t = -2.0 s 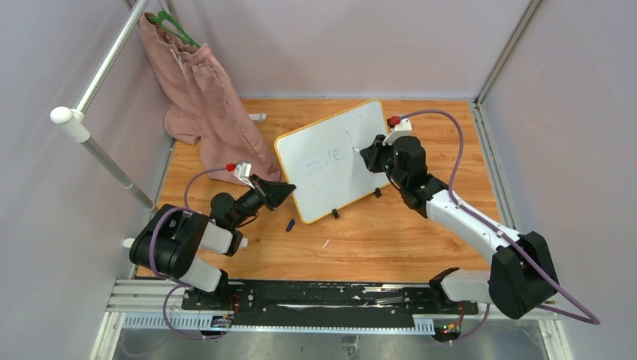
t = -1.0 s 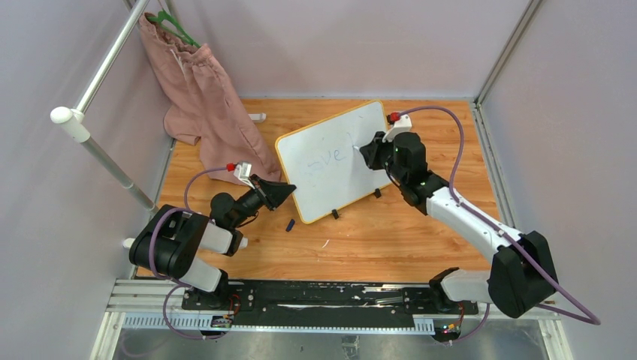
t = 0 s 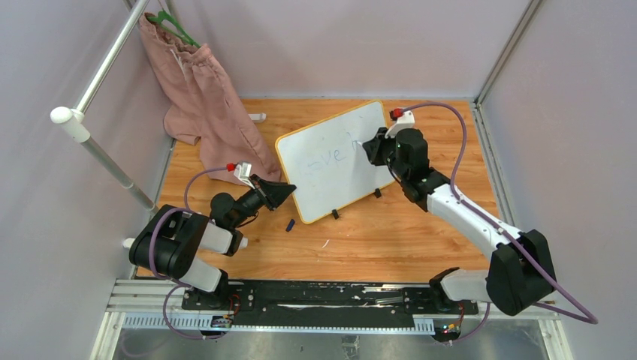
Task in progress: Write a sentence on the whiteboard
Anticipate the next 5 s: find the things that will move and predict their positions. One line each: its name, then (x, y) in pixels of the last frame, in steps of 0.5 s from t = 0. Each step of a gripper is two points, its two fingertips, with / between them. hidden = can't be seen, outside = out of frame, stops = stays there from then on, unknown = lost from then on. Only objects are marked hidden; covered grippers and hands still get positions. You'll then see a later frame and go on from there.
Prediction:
white marker: (368, 148) (372, 155) (374, 152) (373, 151) (374, 149) (375, 147) (371, 147) (373, 151) (375, 153) (377, 154) (382, 148)
robot's right gripper: (366, 144)/(368, 144) (369, 152)/(371, 152) (371, 147)/(373, 147) (368, 148)/(370, 148) (371, 145)/(373, 145) (372, 141)/(374, 141) (369, 141)/(371, 141) (369, 148)/(371, 148) (372, 150)/(374, 149) (374, 150)/(376, 150) (379, 144)/(381, 144)

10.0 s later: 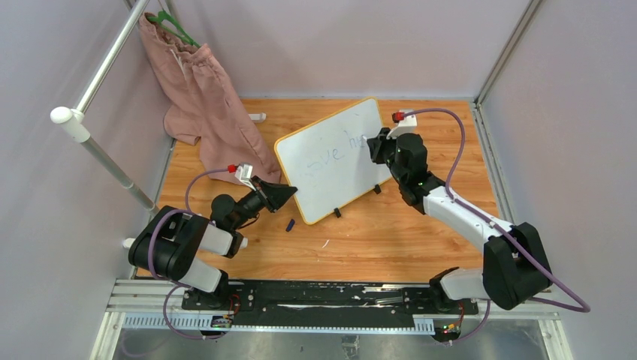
white marker: (373, 144) (375, 148) (376, 148) (376, 145) (376, 142) (376, 141) (376, 142) (378, 143) (383, 130) stops
robot's right gripper: (369, 140)/(371, 140) (371, 145)/(373, 145) (371, 145)/(373, 145) (372, 140)/(374, 140) (373, 136)/(375, 136) (373, 136)/(375, 136) (373, 138)/(375, 138) (376, 139)/(378, 139) (378, 120)/(380, 120) (373, 122)/(375, 122) (374, 125)/(376, 125)

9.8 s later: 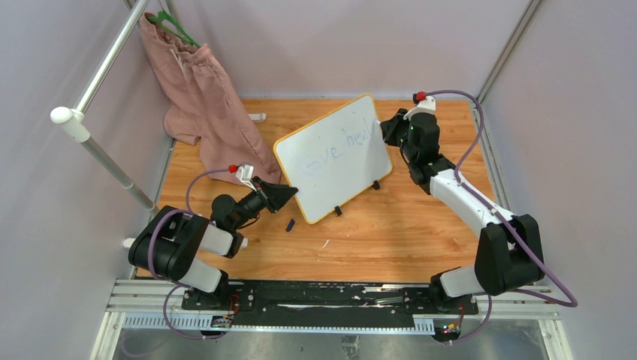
white marker: (386, 127) (386, 128) (385, 129) (384, 129) (382, 130) (383, 133) (383, 136) (383, 138) (381, 141) (379, 146) (369, 159)
robot's right gripper: (384, 123)/(386, 123) (383, 124)/(385, 124) (382, 127)/(384, 127) (381, 125)/(383, 126) (377, 127)/(379, 127) (378, 132)/(380, 132) (379, 133)/(381, 133) (379, 134)/(381, 135) (379, 135)/(380, 136) (375, 140)/(377, 140) (366, 154)/(368, 153)

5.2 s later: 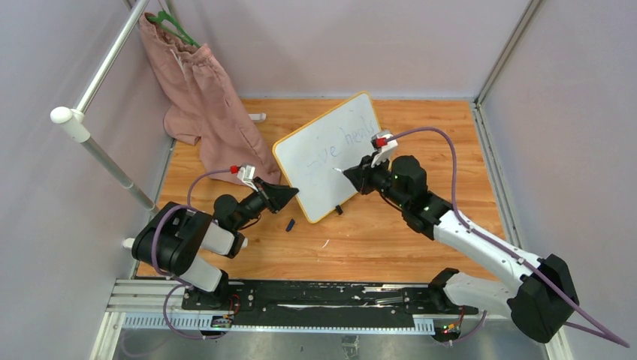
white marker: (348, 175) (323, 175) (308, 164) (308, 163) (308, 167) (312, 175) (314, 178) (318, 179) (323, 177) (324, 172) (321, 168)
robot's right gripper: (346, 170)/(348, 169) (317, 169)/(319, 168) (305, 160)/(307, 159) (304, 158)/(306, 156) (304, 163)/(306, 162) (309, 172)/(311, 171) (312, 175)/(313, 174) (314, 176)/(316, 175) (321, 174)/(323, 173) (321, 166)/(323, 165) (318, 165)/(320, 164)

